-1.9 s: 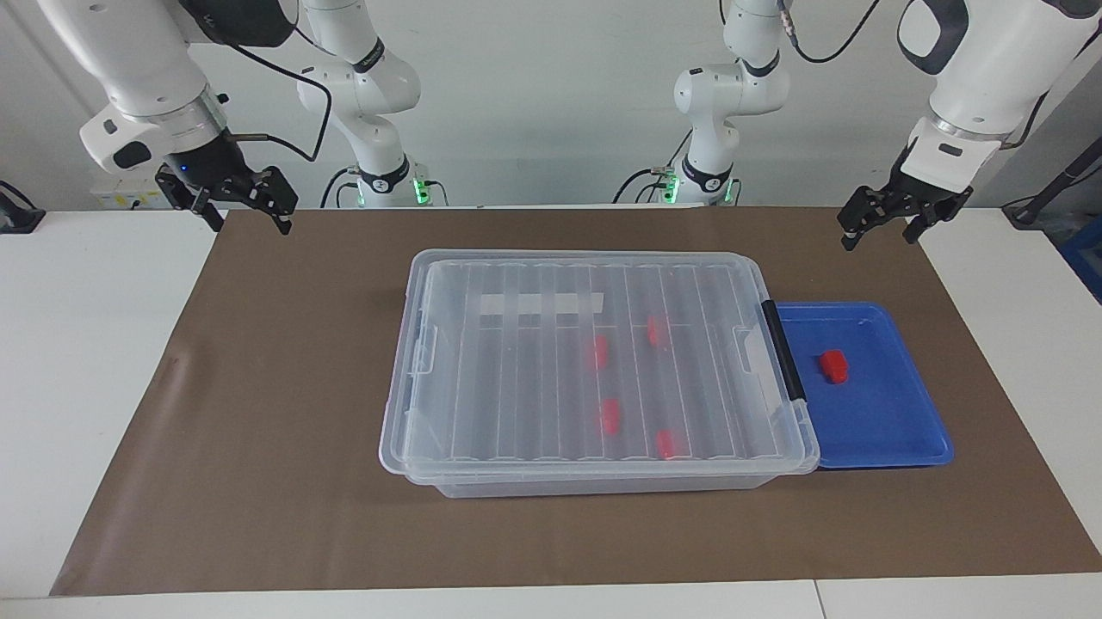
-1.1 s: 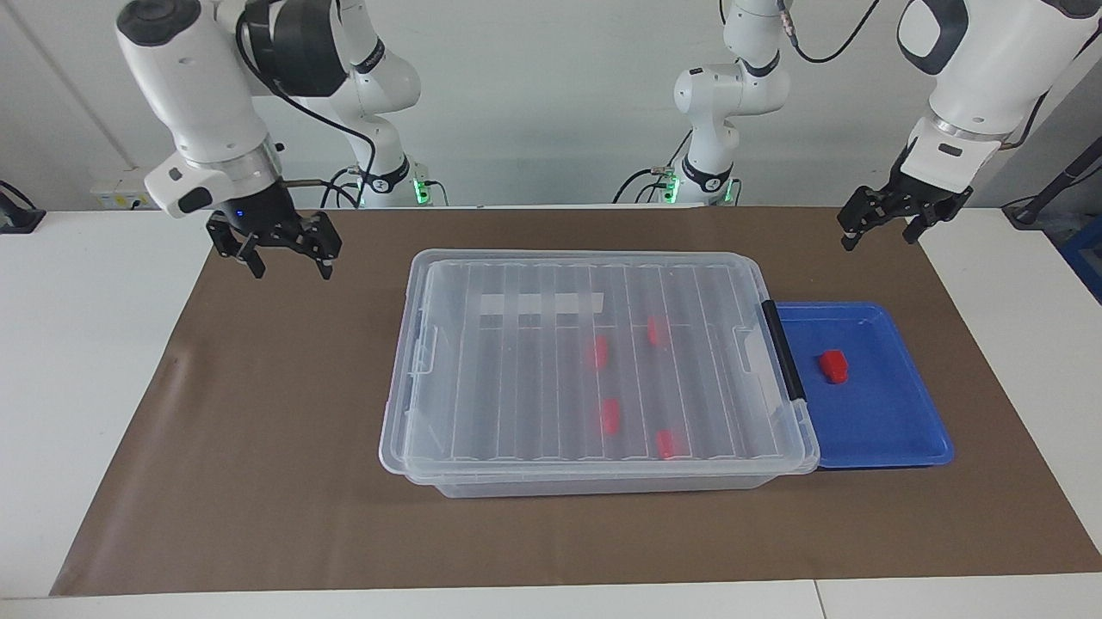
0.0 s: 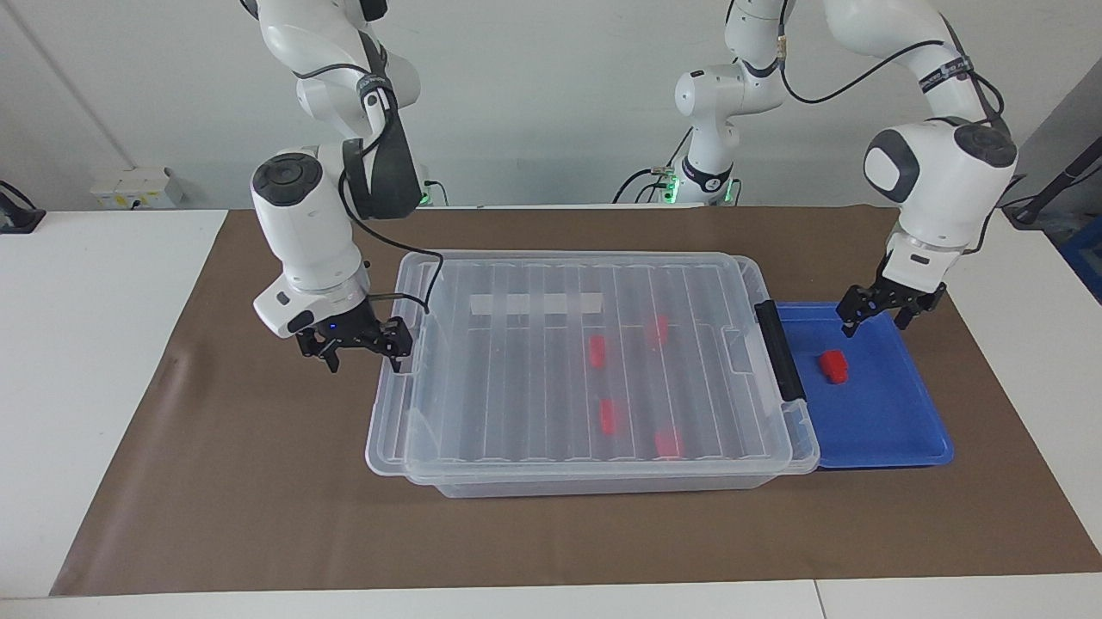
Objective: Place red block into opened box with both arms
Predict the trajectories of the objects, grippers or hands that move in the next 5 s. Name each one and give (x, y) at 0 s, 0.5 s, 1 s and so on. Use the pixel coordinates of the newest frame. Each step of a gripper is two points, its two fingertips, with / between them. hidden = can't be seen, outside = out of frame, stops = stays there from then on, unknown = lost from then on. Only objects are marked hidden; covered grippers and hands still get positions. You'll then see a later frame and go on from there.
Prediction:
clear plastic lid: (577, 359) (526, 359) (493, 359) (474, 358) (460, 358) stops
red block: (833, 366) (833, 366) (834, 366) (840, 367) (852, 356) (857, 316) (788, 317) (727, 350) (687, 379) stops
robot's left gripper: (851, 334)/(900, 327) (826, 362)/(870, 355) (819, 369)/(862, 362) (829, 371)/(848, 368) (842, 359)/(858, 356) (847, 316)/(865, 311) (777, 317)/(793, 310) (706, 354)/(722, 348) (676, 384)/(691, 379) (677, 391)/(693, 386) (673, 381)/(714, 366)
robot's right gripper: (336, 368)/(393, 368) (288, 368)/(346, 373) (255, 363)/(314, 369) (239, 355)/(298, 363) (220, 345)/(281, 355) (217, 339)/(279, 348) (213, 266)/(276, 275) (216, 243)/(277, 252) (219, 243)/(280, 252) (230, 244)/(289, 251) (231, 243)/(291, 250)

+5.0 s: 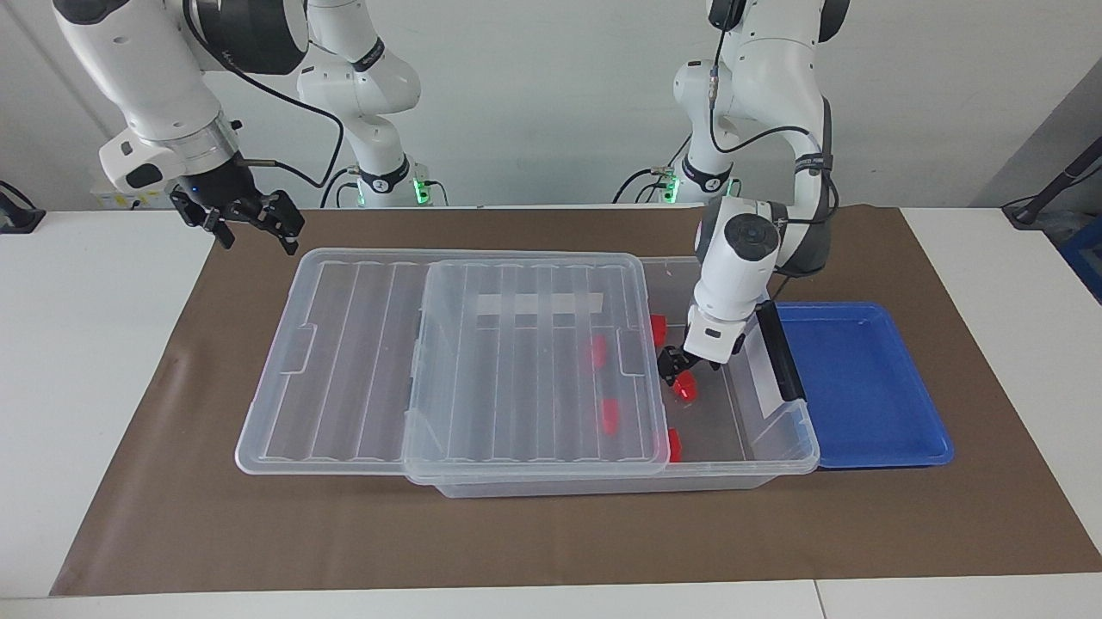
clear plastic lid: (460, 358) (460, 358) (460, 358) (460, 358) (465, 358) (513, 359) (557, 359) (587, 359) stops
robot's left gripper: (673, 381)/(714, 367) (716, 320)/(761, 302) (809, 260)/(858, 245) (839, 252)/(889, 238) stops
robot's right gripper: (231, 243)/(291, 250) (231, 244)/(290, 250) (232, 271)/(252, 271) (216, 342)/(217, 342) (259, 375)/(259, 375) (317, 376)/(317, 376) (363, 371)/(364, 371) (393, 366)/(394, 366) (398, 365)/(398, 365) (325, 360)/(362, 359) (235, 264)/(296, 268)

